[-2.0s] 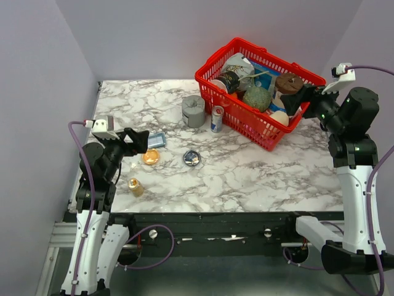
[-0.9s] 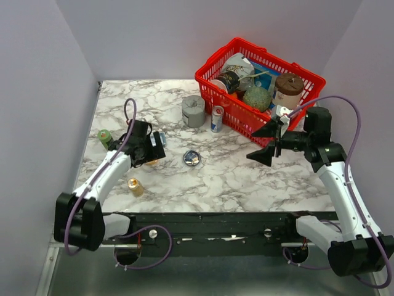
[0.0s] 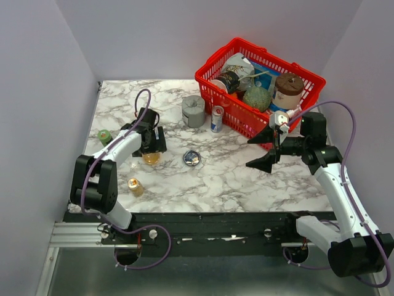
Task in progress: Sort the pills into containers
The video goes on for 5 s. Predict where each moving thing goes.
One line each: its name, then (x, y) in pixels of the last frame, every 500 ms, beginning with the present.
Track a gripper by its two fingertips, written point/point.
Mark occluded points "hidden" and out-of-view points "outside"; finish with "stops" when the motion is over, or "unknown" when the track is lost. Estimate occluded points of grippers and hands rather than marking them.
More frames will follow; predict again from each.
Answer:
round orange pill case: (151, 157) (151, 157) (151, 157) (151, 157) (151, 157) (151, 157) (151, 157) (151, 157) (151, 157) (152, 158) (159, 156)
robot's left gripper: (144, 155)/(163, 151) (144, 156)/(163, 153) (146, 157)/(165, 155) (169, 153)/(187, 158) (167, 151)/(185, 155) (146, 153)/(165, 152) (144, 156)/(163, 155) (144, 158)/(162, 157) (144, 158)/(162, 157) (146, 158)/(161, 157) (152, 157)/(168, 156)

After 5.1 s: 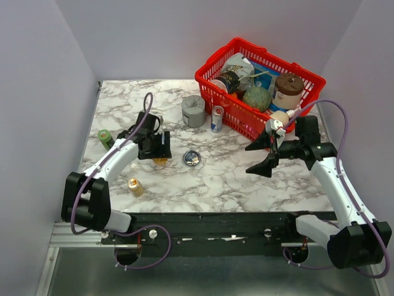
round orange pill case: (160, 156) (206, 154) (225, 161) (227, 161) (228, 159) (227, 158) (223, 159) (223, 160) (223, 160) (222, 157) (222, 155)
robot's left gripper: (156, 157)/(172, 156) (202, 157)/(215, 166) (223, 158)/(234, 171) (224, 156)/(235, 171) (225, 153)/(236, 167) (222, 150)/(235, 165) (212, 148)/(227, 165) (191, 162)/(203, 182) (206, 155)/(218, 177) (218, 151)/(231, 174) (216, 146)/(230, 167)
robot's right gripper: (246, 170)/(246, 149) (243, 165)/(243, 147) (235, 155)/(242, 147) (228, 159)/(236, 154) (226, 159)/(231, 158) (225, 156)/(227, 156) (224, 158)/(225, 158) (224, 160)/(225, 160) (225, 160)/(224, 160) (223, 155)/(223, 156) (223, 154)/(223, 155)

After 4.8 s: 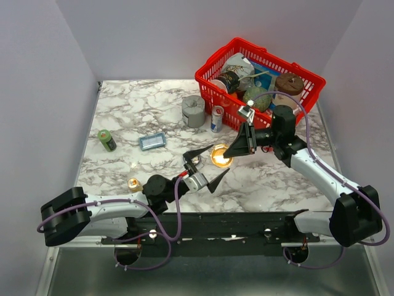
round orange pill case: (222, 155) (222, 155) (222, 160) (222, 165) (222, 167) (219, 172) (215, 175) (213, 175) (210, 174) (210, 168) (210, 162)
robot's left gripper: (216, 146)/(230, 168) (217, 146)/(231, 168) (221, 151)/(231, 175) (223, 155)/(230, 177) (224, 157)/(230, 177) (221, 163)/(226, 183) (217, 166)/(221, 186) (215, 167)/(219, 187) (213, 166)/(218, 186) (212, 160)/(218, 180) (206, 149)/(218, 173)
robot's right gripper: (223, 155)/(223, 155) (223, 154)/(223, 155) (223, 161)/(222, 161) (223, 165)/(222, 166) (224, 164)/(221, 164) (221, 157)/(224, 148) (221, 172)/(223, 155) (221, 175)/(222, 155) (213, 178)/(216, 167) (211, 173)/(210, 172) (211, 164)/(210, 165)

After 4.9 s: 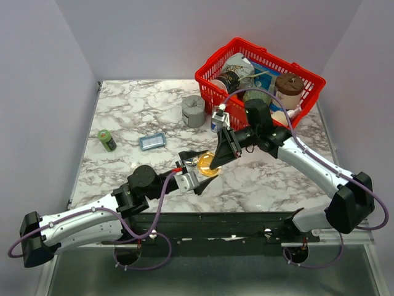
round orange pill case: (209, 164) (211, 155) (212, 147) (212, 146) (213, 147) (215, 149) (212, 155) (212, 158) (210, 155) stops
robot's left gripper: (209, 153)/(218, 174) (200, 140)/(215, 165) (207, 133)/(223, 159) (206, 132)/(222, 158) (210, 135)/(223, 157) (214, 139)/(225, 160) (212, 144)/(221, 166) (214, 148)/(220, 169) (211, 145)/(218, 165) stops
robot's right gripper: (210, 166)/(210, 167) (212, 152)/(209, 153) (214, 150)/(210, 151) (213, 148)/(210, 150) (213, 148)/(210, 150) (217, 147)/(207, 152) (210, 143)/(204, 141) (205, 142)/(214, 137) (210, 145)/(219, 138) (205, 155)/(215, 151) (201, 152)/(213, 150)

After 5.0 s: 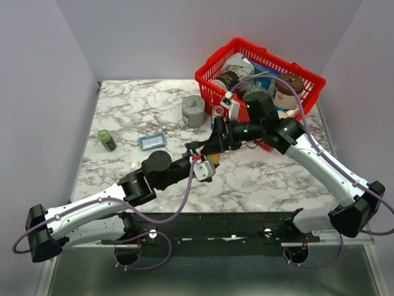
round orange pill case: (212, 153) (212, 152) (211, 151) (210, 150) (210, 151) (208, 157) (207, 159) (207, 160) (207, 160) (206, 159) (204, 158)
robot's left gripper: (212, 143)/(220, 163) (211, 142)/(219, 161) (201, 138)/(213, 161) (203, 138)/(213, 162) (201, 142)/(208, 168) (206, 144)/(208, 170) (209, 147)/(208, 173) (211, 146)/(210, 171) (212, 149)/(211, 171) (212, 150)/(211, 171) (208, 149)/(208, 170)
robot's right gripper: (201, 152)/(213, 150) (202, 150)/(213, 149) (202, 146)/(210, 148) (204, 144)/(208, 149) (206, 144)/(209, 149) (205, 153)/(206, 156) (205, 156)/(205, 157) (204, 158)/(205, 159) (204, 158)/(205, 159) (204, 157)/(204, 158) (205, 156)/(205, 152)

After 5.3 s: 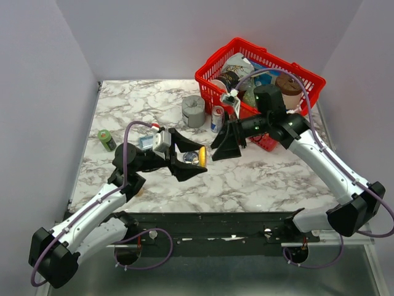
round orange pill case: (203, 157) (199, 147) (202, 143) (202, 142) (203, 141) (204, 142) (203, 144) (203, 144) (205, 143) (210, 139) (210, 138)
robot's left gripper: (205, 148)/(207, 168) (201, 140)/(205, 151) (204, 136)/(205, 144) (204, 135)/(205, 142) (205, 135)/(205, 142) (206, 135)/(205, 142) (205, 135)/(203, 143) (204, 136)/(201, 144) (199, 134)/(196, 141) (197, 134)/(195, 137) (199, 134)/(194, 138)
robot's right gripper: (212, 157)/(211, 147) (225, 165)/(216, 137) (214, 153)/(206, 125) (205, 157)/(197, 129) (205, 157)/(196, 129) (203, 157)/(195, 133) (203, 157)/(194, 133) (203, 158)/(193, 134) (206, 156)/(195, 133) (210, 156)/(199, 132) (208, 151)/(197, 128)

